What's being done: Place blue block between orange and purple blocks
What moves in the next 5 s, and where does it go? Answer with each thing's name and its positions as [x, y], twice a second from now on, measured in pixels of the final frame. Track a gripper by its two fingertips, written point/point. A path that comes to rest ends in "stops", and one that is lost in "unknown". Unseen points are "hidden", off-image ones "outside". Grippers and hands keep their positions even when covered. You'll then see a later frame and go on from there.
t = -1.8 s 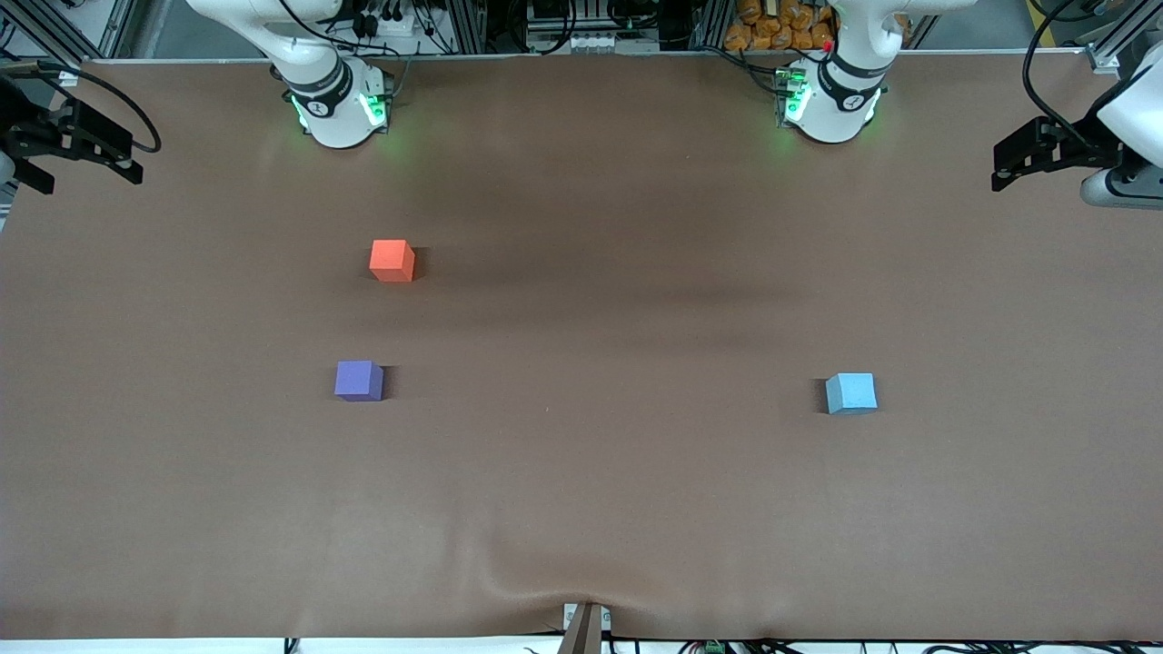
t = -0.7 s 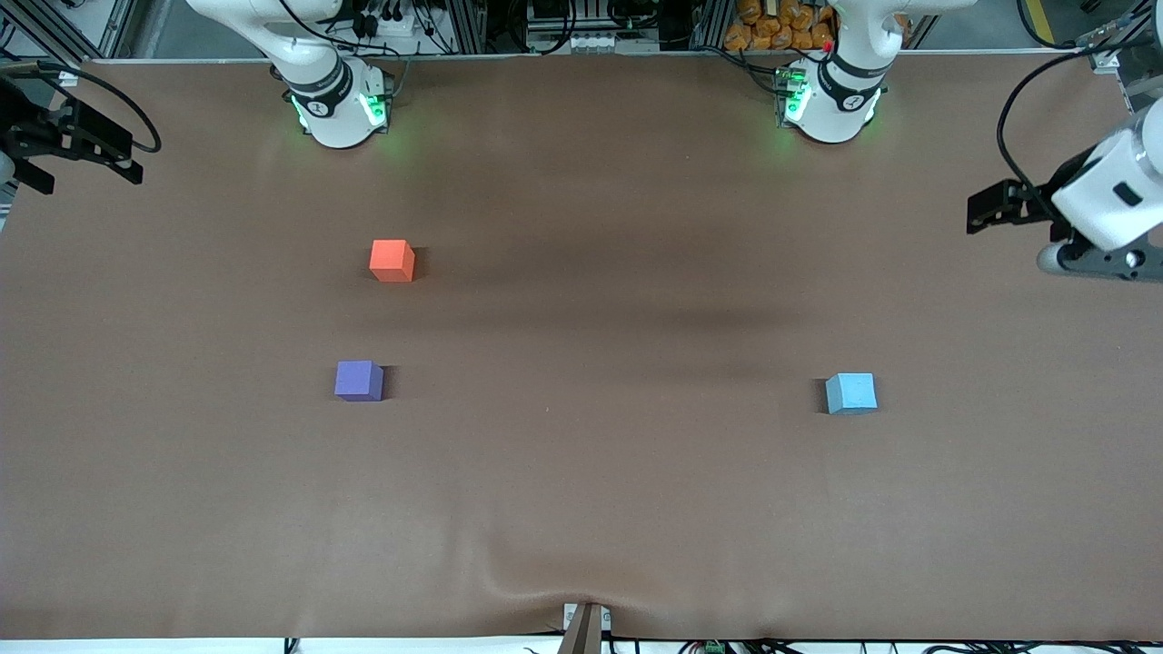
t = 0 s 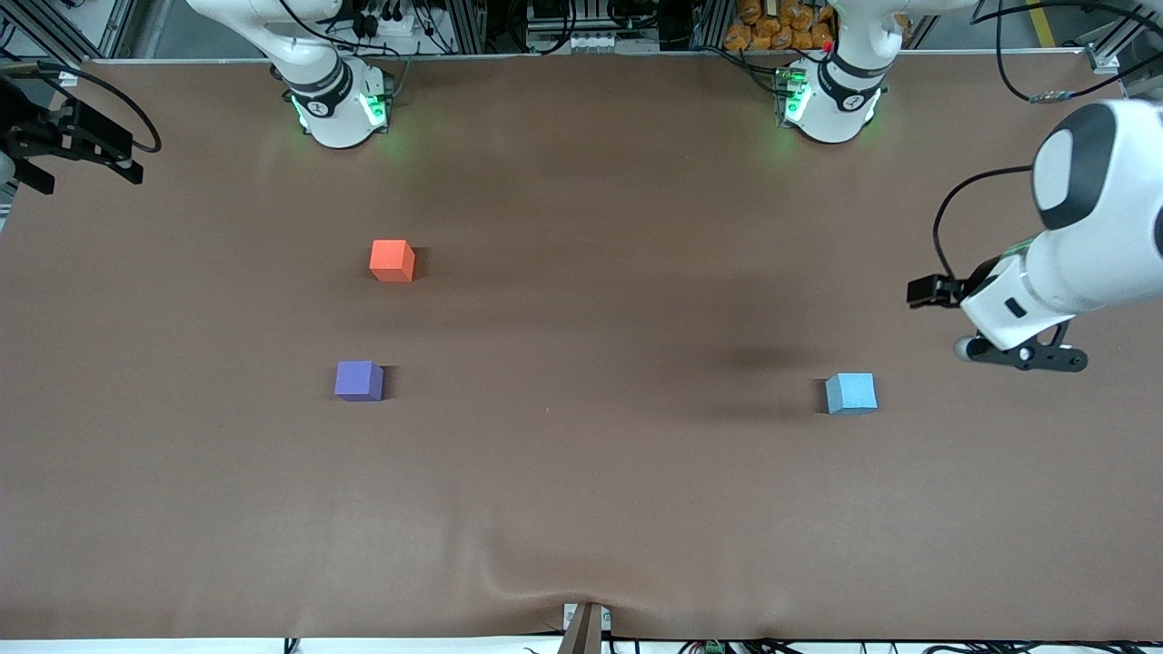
light blue block: [850, 392] [850, 392] [850, 392] [850, 392] [849, 392] [849, 395] [838, 388] hidden hidden hidden [547, 292]
robot's left gripper: [915, 303]/[980, 309] [877, 353]/[934, 357] [846, 387]/[897, 384] [824, 391]/[872, 388] [818, 399]/[865, 397] [826, 400]/[855, 399] [840, 407]/[872, 405] [700, 349]/[733, 344] [557, 286]/[587, 283] [525, 288]/[554, 284] [515, 292]/[561, 288]
robot's right gripper: [56, 186]/[138, 177] [56, 186]/[138, 176] [56, 186]/[138, 176] [56, 186]/[138, 176] [57, 186]/[138, 176] [56, 186]/[138, 176] [56, 186]/[138, 177] [55, 186]/[137, 177] [55, 186]/[136, 177] [55, 186]/[137, 177] [77, 203]/[155, 194]

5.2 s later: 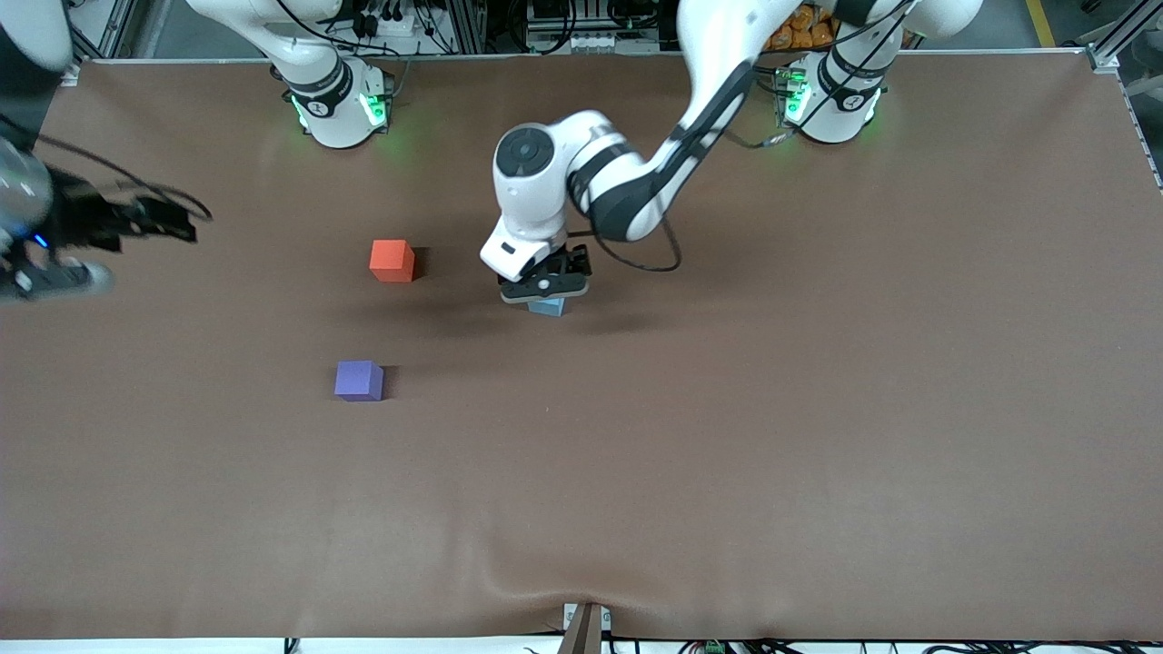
light blue block: [547, 292] [547, 292] [547, 292] [547, 292] [547, 292] [547, 292] [506, 301] [391, 308] [362, 311] [367, 314] [372, 316]
robot's left gripper: [518, 287]/[568, 282] [632, 316]/[693, 306] [836, 349]/[901, 348] [871, 304]/[936, 308] [931, 297]/[999, 314] [932, 258]/[1004, 274] [947, 238]/[1025, 246] [947, 217]/[1024, 221] [960, 201]/[1037, 205] [964, 204]/[1042, 209] [967, 220]/[1048, 228]
robot's right gripper: [118, 240]/[188, 231] [192, 253]/[250, 251] [338, 265]/[394, 264] [488, 280]/[539, 280] [512, 290]/[560, 291] [525, 291]/[571, 294] [508, 294]/[535, 299] [341, 302]/[371, 301] [343, 317]/[370, 315] [349, 321]/[374, 320] [356, 316]/[381, 317]

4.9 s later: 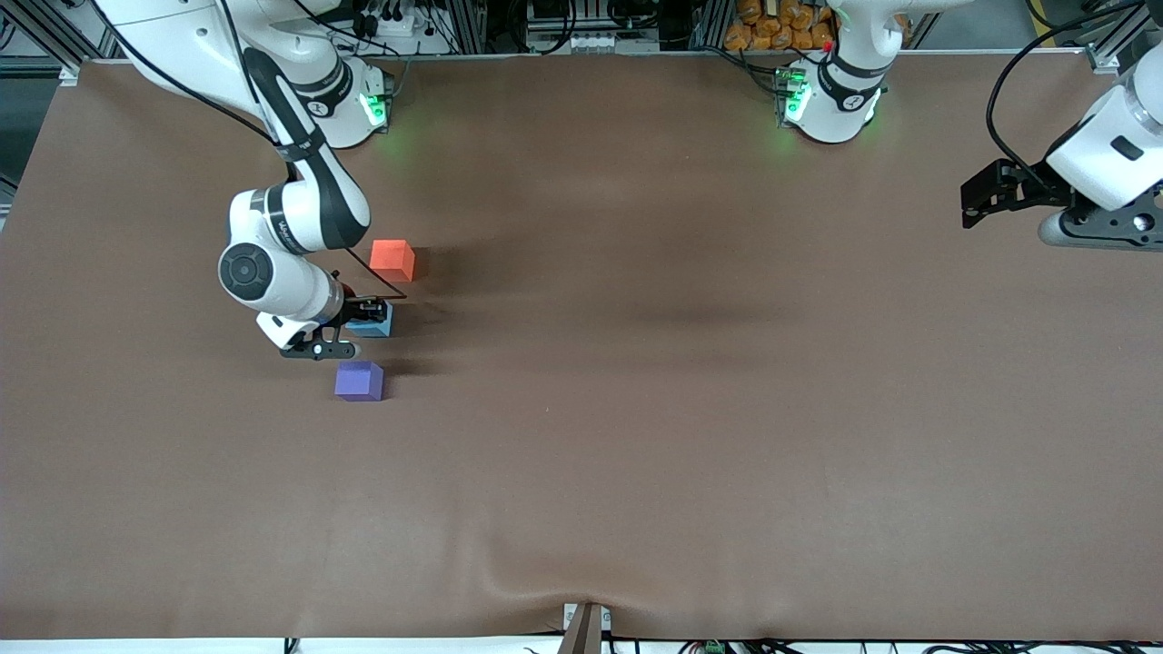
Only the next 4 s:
robot's right gripper: [353, 317]/[378, 317] [360, 316]/[385, 316] [359, 316]/[387, 316] [331, 321]/[384, 319] [214, 322]/[279, 323] [102, 275]/[177, 260] [64, 214]/[141, 199] [79, 216]/[157, 201] [78, 216]/[156, 202]

